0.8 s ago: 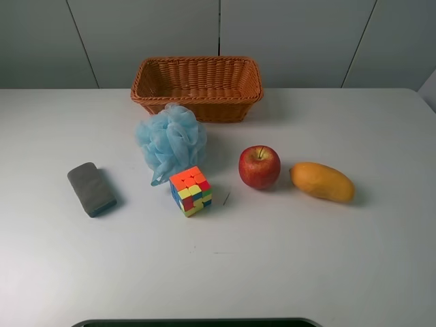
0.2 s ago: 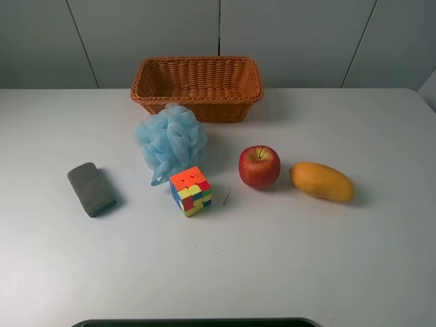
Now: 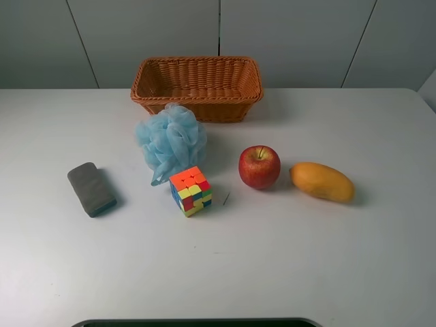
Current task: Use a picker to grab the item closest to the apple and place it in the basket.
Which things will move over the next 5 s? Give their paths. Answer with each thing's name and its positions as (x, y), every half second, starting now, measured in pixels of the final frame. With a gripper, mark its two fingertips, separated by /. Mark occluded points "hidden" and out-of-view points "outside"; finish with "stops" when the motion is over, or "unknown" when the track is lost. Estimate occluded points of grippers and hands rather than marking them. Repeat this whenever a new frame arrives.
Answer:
yellow-orange mango: (322, 182) (322, 182) (322, 182) (322, 182) (322, 182) (322, 182) (322, 182) (322, 182) (323, 182) (336, 163) (325, 92)
black robot gripper: outside outside outside outside (329, 189)/(371, 191) (317, 196)/(349, 191) (313, 199)/(340, 191) (314, 199)/(340, 191) (316, 199)/(341, 190) (323, 177)/(350, 160) (308, 103)/(344, 88)

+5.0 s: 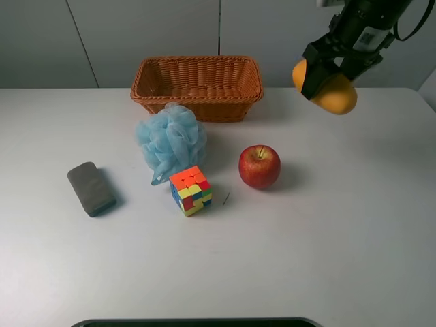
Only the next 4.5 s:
yellow-orange mango: (324, 87) (280, 34) (228, 42) (220, 65) (212, 85) (205, 85) stops
black robot gripper: (307, 97)/(343, 82) (264, 42)/(299, 37) (215, 46)/(241, 42) (207, 67)/(234, 63) (196, 78)/(230, 75) (195, 79)/(230, 75) (225, 35)/(264, 24) outside outside outside

